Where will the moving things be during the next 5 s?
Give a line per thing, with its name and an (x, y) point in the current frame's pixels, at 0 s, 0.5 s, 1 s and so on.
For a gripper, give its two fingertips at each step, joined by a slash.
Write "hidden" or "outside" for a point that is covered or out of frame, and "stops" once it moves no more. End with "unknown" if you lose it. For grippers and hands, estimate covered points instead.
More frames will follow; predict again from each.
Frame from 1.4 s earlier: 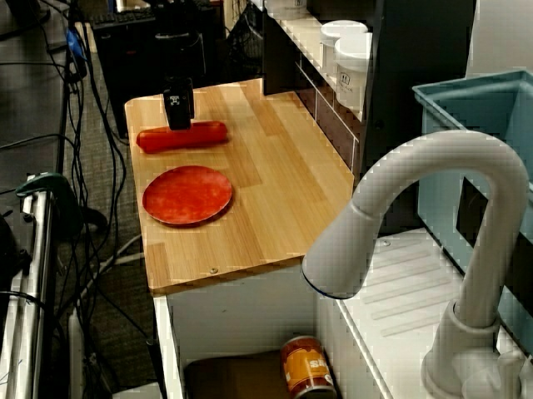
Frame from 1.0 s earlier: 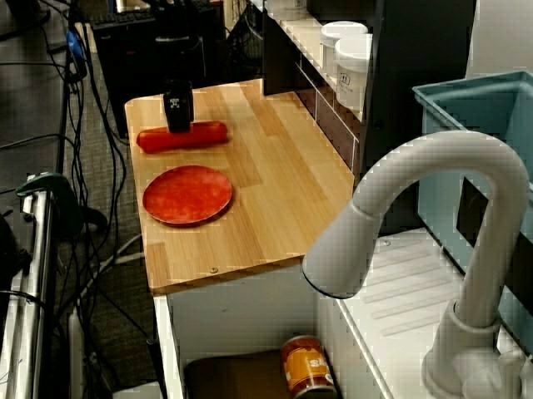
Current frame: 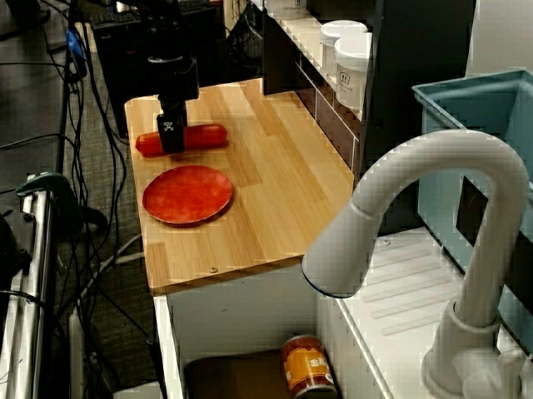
red toy sausage: (182, 140) (173, 130) (164, 120) (150, 118) (146, 131) (167, 160) (183, 181) (180, 181) stops
black robot gripper: (174, 152)/(177, 137) (172, 142)/(176, 128) (170, 132)/(174, 118) (157, 130)/(164, 118) (153, 145)/(164, 132) (173, 176)/(185, 160) (183, 192)/(196, 175) (167, 178)/(182, 161) (142, 145)/(160, 133) (118, 127)/(144, 117) (135, 151)/(157, 138)

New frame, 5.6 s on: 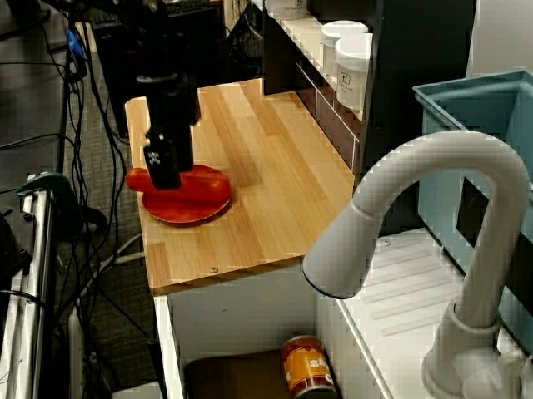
red toy sausage: (178, 185) (177, 185) (171, 164) (156, 111) (157, 78) (183, 73) (202, 97) (213, 123) (212, 128) stops
black robot gripper: (168, 188)/(181, 170) (181, 199)/(191, 181) (182, 183)/(191, 166) (167, 126)/(175, 112) (168, 89)/(175, 77) (195, 81)/(200, 70) (212, 106)/(215, 94) (212, 126)/(214, 114) (202, 116)/(205, 106) (204, 116)/(209, 105) (207, 116)/(213, 103)

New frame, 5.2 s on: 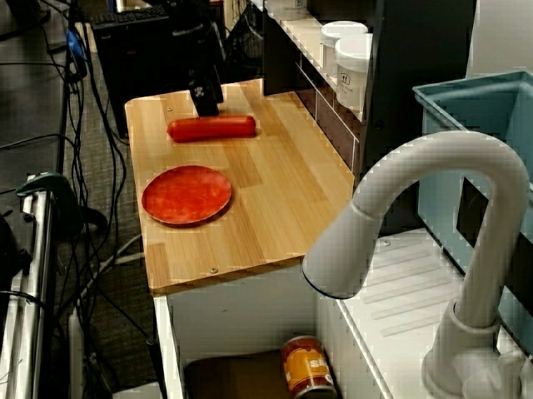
red toy sausage: (212, 128) (211, 131) (211, 135) (211, 138) (211, 137) (211, 137) (212, 137) (208, 133) (177, 114) (141, 102) (141, 130)
black robot gripper: (208, 116)/(214, 102) (201, 108)/(207, 96) (194, 100)/(200, 90) (186, 93)/(193, 84) (189, 105)/(197, 96) (196, 124)/(202, 113) (202, 137)/(206, 124) (201, 142)/(204, 128) (169, 122)/(176, 110) (130, 112)/(143, 102) (126, 141)/(142, 130)

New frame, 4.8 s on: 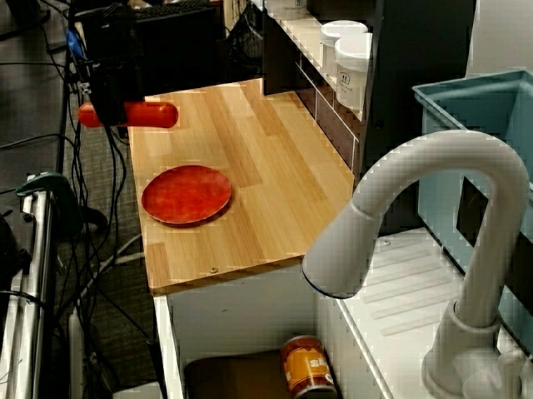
red toy sausage: (128, 114) (159, 150) (181, 170) (189, 178) (194, 181) (199, 183) (200, 184) (200, 184) (200, 184) (199, 182) (195, 161)
black robot gripper: (113, 126)/(130, 115) (144, 162)/(161, 149) (168, 182)/(184, 168) (166, 174)/(183, 160) (154, 151)/(171, 140) (141, 127)/(160, 120) (152, 141)/(170, 131) (170, 164)/(186, 151) (187, 187)/(203, 170) (192, 195)/(205, 178) (186, 173)/(197, 158)

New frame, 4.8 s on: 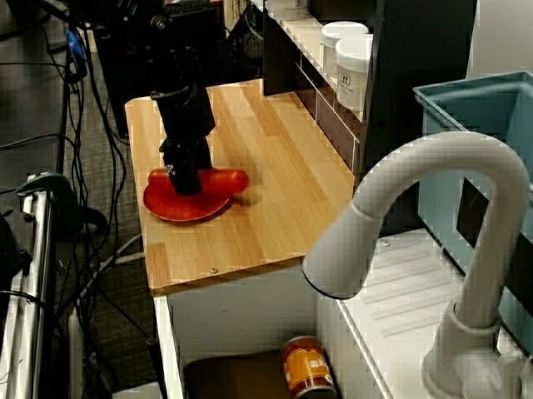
red toy sausage: (198, 181) (190, 131) (186, 75) (192, 86) (197, 112) (210, 129) (211, 134) stops
black robot gripper: (189, 194)/(201, 178) (181, 142)/(192, 129) (177, 86)/(187, 76) (186, 97)/(194, 86) (186, 114)/(195, 103) (184, 110)/(194, 98) (182, 90)/(192, 81) (183, 80)/(192, 72) (186, 86)/(195, 78) (194, 112)/(204, 102) (203, 117)/(212, 105)

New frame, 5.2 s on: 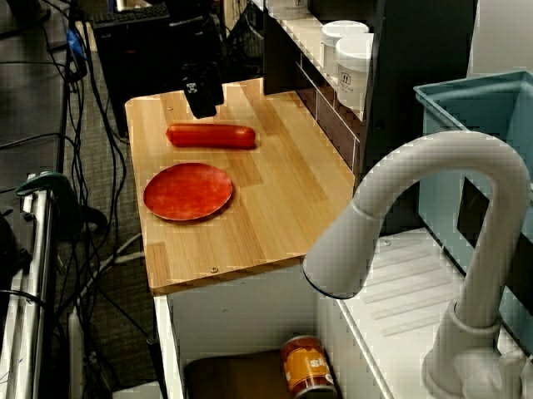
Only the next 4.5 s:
red toy sausage: (211, 136) (210, 136) (213, 136) (213, 126) (194, 86) (166, 104) (165, 148) (173, 172) (185, 182) (196, 190)
black robot gripper: (206, 116)/(214, 104) (197, 134)/(206, 121) (207, 146)/(212, 132) (207, 136)/(214, 123) (186, 95)/(196, 85) (156, 114)/(170, 103) (154, 160)/(171, 147) (155, 175)/(172, 161) (157, 170)/(175, 155) (159, 166)/(177, 151)

